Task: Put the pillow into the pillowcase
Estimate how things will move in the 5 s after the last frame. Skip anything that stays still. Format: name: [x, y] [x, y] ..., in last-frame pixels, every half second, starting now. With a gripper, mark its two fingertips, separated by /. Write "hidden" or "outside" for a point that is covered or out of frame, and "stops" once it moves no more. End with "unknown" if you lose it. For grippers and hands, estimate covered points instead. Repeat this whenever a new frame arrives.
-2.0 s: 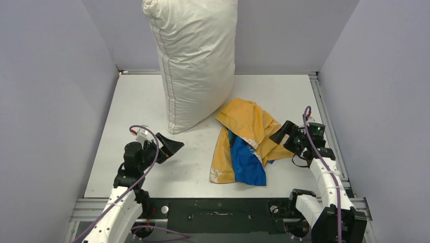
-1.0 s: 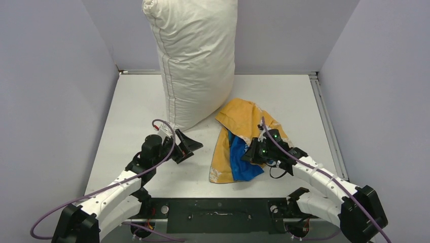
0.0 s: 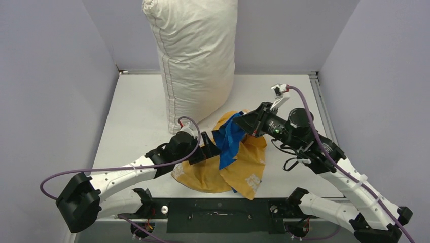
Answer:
yellow and blue pillowcase: [227, 157] [227, 160] [226, 162] [218, 155] [194, 152] [154, 152] [154, 152] [153, 142] [186, 118] [229, 141] [246, 152]
robot's left gripper: [206, 157]/[221, 152] [207, 153]/[221, 154] [214, 140]/[229, 145] [214, 131]/[216, 131] [159, 96]/[160, 95] [140, 101]/[140, 100] [134, 105]/[134, 104] [112, 100]/[112, 100] [153, 73]/[153, 73] [270, 157]/[275, 163] [258, 155]/[278, 175]
robot's right gripper: [233, 119]/[234, 119] [234, 119]/[236, 119] [226, 123]/[228, 123] [223, 129]/[241, 128] [237, 143]/[254, 146] [189, 165]/[200, 167] [161, 147]/[164, 149] [161, 101]/[162, 101] [216, 63]/[217, 63] [276, 107]/[277, 107] [292, 112]/[313, 120]

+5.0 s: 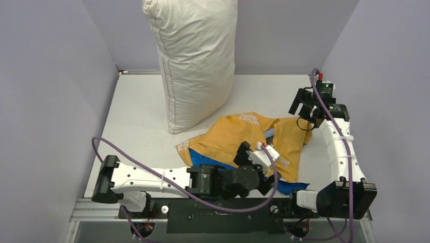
yellow and blue pillowcase: [247, 153] [247, 153] [243, 152] [237, 151] [221, 151] [211, 151] [211, 151] [211, 150] [213, 149] [215, 148] [217, 144]
robot's left gripper: [254, 154]/[274, 173] [184, 168]/[203, 164] [202, 173]/[203, 173] [183, 152]/[184, 152] [160, 131]/[161, 131] [158, 136]/[160, 136] [151, 146]/[171, 147] [161, 160]/[184, 162] [177, 168]/[196, 176] [195, 179]/[212, 191] [195, 171]/[197, 172]
robot's right gripper: [292, 112]/[312, 119] [242, 143]/[261, 141] [233, 164]/[253, 161] [242, 158]/[244, 157] [230, 159]/[249, 155] [222, 191]/[231, 185] [236, 143]/[238, 143] [271, 130]/[273, 130] [278, 122]/[280, 122] [275, 122]/[277, 122] [279, 113]/[281, 113]

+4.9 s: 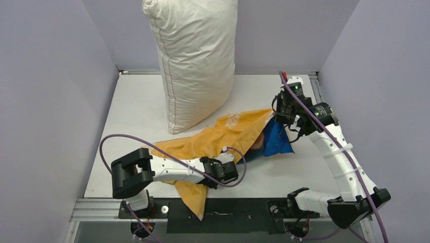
white pillow: [197, 60] [197, 60] [197, 60] [197, 60] [197, 60] [197, 60] [197, 60] [197, 60] [201, 56] [242, 55] [293, 74]
yellow and blue pillowcase: [216, 148] [213, 132] [206, 117] [200, 121] [196, 129] [191, 140] [186, 151] [185, 158] [184, 161] stops
robot's left gripper: [208, 180]/[209, 180] [161, 119]/[162, 119] [120, 92]/[123, 91] [119, 65]/[121, 65] [101, 120]/[106, 119] [87, 142]/[115, 132] [147, 156]/[170, 151] [159, 123]/[179, 119] [170, 77]/[185, 77] [228, 68]/[229, 68] [276, 64]/[278, 64]
robot's right gripper: [278, 116]/[280, 116] [280, 95]/[282, 95] [282, 76]/[284, 76] [273, 61]/[275, 60] [252, 129]/[255, 127] [247, 155]/[259, 146] [240, 171]/[256, 169] [217, 195]/[232, 188] [217, 154]/[233, 150] [233, 148]/[251, 146] [253, 138]/[274, 139]

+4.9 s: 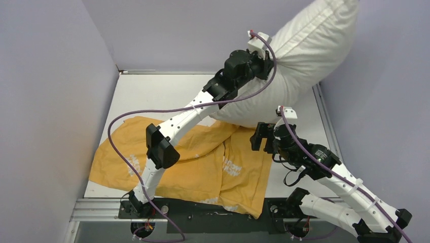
white pillow: [294, 67] [289, 127] [279, 130] [268, 135] [266, 145] [271, 148] [268, 152] [263, 157] [263, 158] [263, 157] [263, 154]
yellow and blue pillowcase: [184, 162] [175, 163] [173, 162] [171, 160] stops
robot's left gripper: [273, 60]/[275, 61] [248, 68]/[269, 80] [194, 97]/[216, 102] [178, 130]/[193, 124] [186, 130]/[196, 120] [221, 121]/[223, 121] [218, 120]/[219, 122] [197, 122]/[211, 139] [184, 126]/[201, 124] [187, 142]/[200, 136] [198, 143]/[209, 141]
robot's right gripper: [251, 139]/[272, 139] [274, 132]/[296, 137] [265, 135]/[286, 138] [243, 134]/[260, 126] [247, 135]/[266, 130] [247, 137]/[268, 133] [246, 100]/[269, 92] [232, 104]/[248, 97] [238, 124]/[253, 119] [236, 125]/[238, 125] [248, 86]/[250, 85]

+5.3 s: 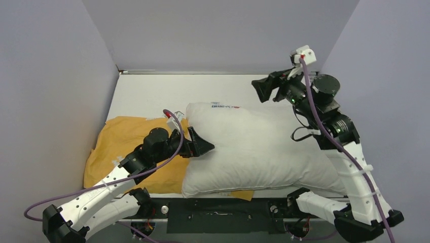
white pillow: [263, 150] [264, 154] [269, 155] [271, 152] [277, 143] [282, 139] [281, 145] [279, 147] [277, 149] stops
yellow and blue pillowcase: [171, 156] [171, 156] [172, 157] [171, 155] [166, 141] [162, 129] stops
robot's left gripper: [202, 146]/[214, 146] [209, 164]/[219, 165] [222, 174]/[229, 174] [207, 170]/[225, 173] [196, 160]/[212, 165] [193, 152]/[209, 161] [187, 126]/[206, 138] [203, 126]/[207, 131] [203, 136]/[204, 138] [203, 140]/[204, 143] [202, 145]/[203, 148]
robot's right gripper: [252, 81]/[270, 73] [227, 112]/[242, 106] [219, 124]/[231, 119] [225, 117]/[226, 116] [243, 90]/[244, 89] [245, 106]/[246, 105] [243, 117]/[244, 115] [240, 116]/[244, 111] [232, 109]/[241, 89] [203, 132]/[206, 110] [198, 143]/[199, 120]

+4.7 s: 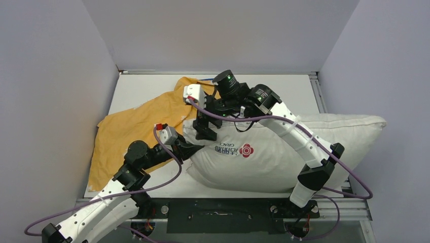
white pillow: [275, 151] [276, 150] [290, 148] [309, 149] [326, 153] [326, 150] [324, 145] [323, 141] [327, 142] [326, 144] [323, 145]
yellow and blue pillowcase: [163, 128] [163, 128] [163, 128] [163, 128] [164, 129] [177, 144] [180, 151] [179, 156] stops
robot's left gripper: [203, 142]/[204, 145] [202, 146]/[203, 148] [194, 135]/[208, 148] [181, 143]/[200, 142] [201, 132]/[212, 132] [218, 160]/[219, 161] [199, 159]/[213, 162] [209, 117]/[224, 119] [210, 119]/[211, 120] [205, 109]/[206, 110] [200, 109]/[201, 110]
robot's right gripper: [196, 137]/[198, 115] [201, 135]/[201, 130] [219, 115]/[220, 113] [246, 109]/[249, 107] [280, 90]/[284, 89] [272, 88]/[276, 86] [264, 87]/[267, 86] [265, 80]/[268, 79] [274, 78]/[276, 78] [270, 85]/[272, 84] [259, 91]/[260, 90]

